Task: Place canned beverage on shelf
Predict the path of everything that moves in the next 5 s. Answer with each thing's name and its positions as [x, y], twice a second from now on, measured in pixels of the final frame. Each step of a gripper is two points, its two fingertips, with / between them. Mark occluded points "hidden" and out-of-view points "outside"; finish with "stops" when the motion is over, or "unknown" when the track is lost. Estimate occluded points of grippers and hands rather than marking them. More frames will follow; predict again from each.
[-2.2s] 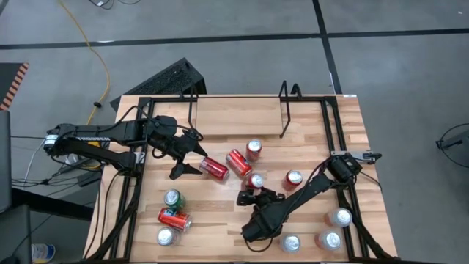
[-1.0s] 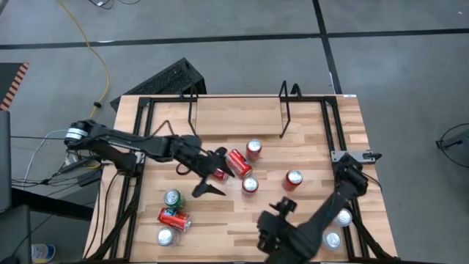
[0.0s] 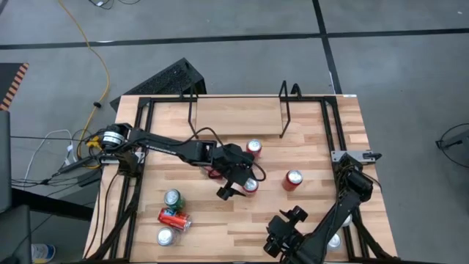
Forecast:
red soda can: [250, 186] [250, 186] [250, 186] [250, 187] [247, 185] [237, 161] [224, 114] [214, 109] [208, 105] stops
robot's left gripper: [256, 179]/[246, 195] [256, 177]/[247, 192] [255, 178]/[247, 193] [254, 179]/[249, 192] [250, 181]/[246, 194] [240, 148]/[240, 164] [218, 97]/[225, 109] [207, 93]/[214, 103] [205, 93]/[211, 104] stops
robot's right gripper: [268, 224]/[280, 210] [268, 224]/[279, 210] [267, 225]/[278, 210] [267, 225]/[278, 210] [267, 225]/[278, 210] [265, 225]/[277, 211] [264, 223]/[275, 209] [262, 221]/[274, 207] [261, 219]/[272, 205] stops

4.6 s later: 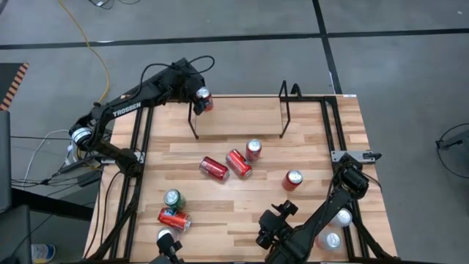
robot's left gripper: [201, 89]/[208, 99] [203, 92]/[211, 101] [204, 90]/[213, 100] [201, 85]/[210, 96] [183, 80]/[191, 90] [138, 89]/[138, 104] [124, 101]/[125, 116] [127, 102]/[129, 118] [128, 105]/[131, 120] [133, 105]/[137, 119] [135, 105]/[139, 119]
robot's right gripper: [260, 218]/[271, 204] [260, 218]/[271, 204] [260, 218]/[271, 204] [259, 218]/[270, 204] [241, 183]/[246, 172] [202, 146]/[202, 145] [216, 109]/[216, 109] [213, 109]/[213, 109] [216, 107]/[216, 107] [215, 102]/[215, 102] [211, 100]/[211, 100]

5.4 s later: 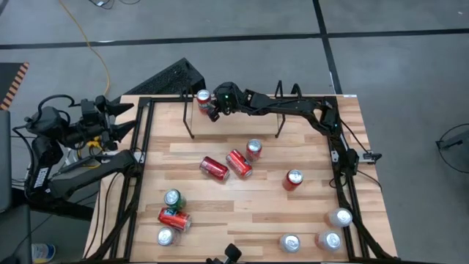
robot's left gripper: [135, 104]/[138, 119] [135, 104]/[138, 119] [134, 103]/[138, 118] [134, 103]/[138, 118] [134, 103]/[138, 118] [134, 103]/[138, 118] [135, 105]/[140, 120] [149, 119]/[148, 133] [165, 126]/[156, 138] [163, 132]/[150, 144] [193, 158]/[181, 172]
robot's right gripper: [212, 102]/[212, 102] [213, 98]/[213, 98] [211, 97]/[211, 97] [211, 98]/[211, 98] [213, 103]/[213, 103] [210, 105]/[210, 105] [213, 106]/[213, 106] [232, 99]/[232, 99] [292, 138]/[292, 138] [304, 155]/[304, 155] [273, 183]/[273, 183]

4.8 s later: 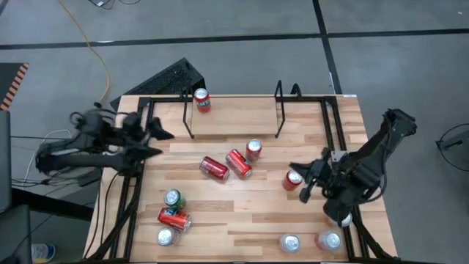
robot's left gripper: [176, 139]/[165, 152] [200, 162]/[189, 182] [195, 160]/[189, 182] [183, 141]/[182, 163] [185, 167]/[183, 188] [192, 177]/[190, 197] [187, 180]/[185, 200] [186, 174]/[186, 194] [185, 170]/[186, 190] [185, 167]/[187, 186] [186, 167]/[187, 186]
robot's right gripper: [289, 164]/[289, 164] [263, 183]/[263, 183] [247, 181]/[247, 181] [257, 168]/[257, 168] [256, 180]/[256, 180] [244, 165]/[244, 162] [253, 168]/[253, 164] [257, 154]/[261, 145] [251, 150]/[258, 138] [246, 150]/[253, 140] [245, 151]/[253, 140]

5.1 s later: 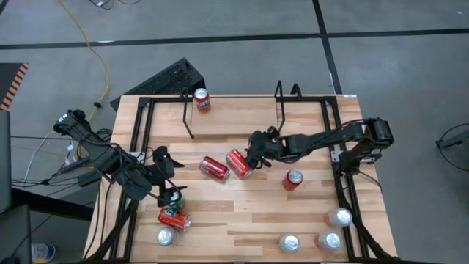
red soda can: [254, 151] hidden [257, 151] [257, 150] [257, 150] [257, 154] [257, 159] [266, 177] [275, 179] [276, 174] [259, 178]
robot's right gripper: [247, 150]/[255, 141] [249, 152]/[257, 141] [259, 152]/[260, 138] [259, 151]/[259, 138] [257, 153]/[258, 138] [256, 156]/[259, 139] [251, 167]/[256, 150] [263, 176]/[258, 157] [283, 183]/[268, 173] [280, 186]/[265, 177] [266, 190]/[259, 179]

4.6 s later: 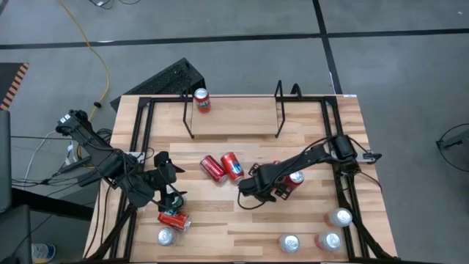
red soda can: [276, 172] [255, 179] [234, 186] [224, 194] [227, 207] [230, 215] [232, 217] [235, 215] [238, 213] [237, 204] [234, 196]
robot's left gripper: [186, 172]/[187, 192] [186, 172]/[188, 191] [186, 164]/[190, 183] [195, 189]/[190, 213] [203, 199]/[190, 221] [217, 198]/[201, 216] [227, 208]/[209, 220] [226, 208]/[210, 222] [218, 217]/[200, 228] [205, 191]/[191, 208] [212, 182]/[201, 203]
robot's right gripper: [279, 186]/[266, 177] [257, 192]/[251, 180] [223, 195]/[218, 178] [223, 208]/[212, 190] [232, 222]/[218, 204] [235, 229]/[221, 211] [242, 237]/[226, 220] [246, 237]/[228, 221] [247, 221]/[228, 207] [243, 220]/[228, 207] [234, 208]/[225, 193]

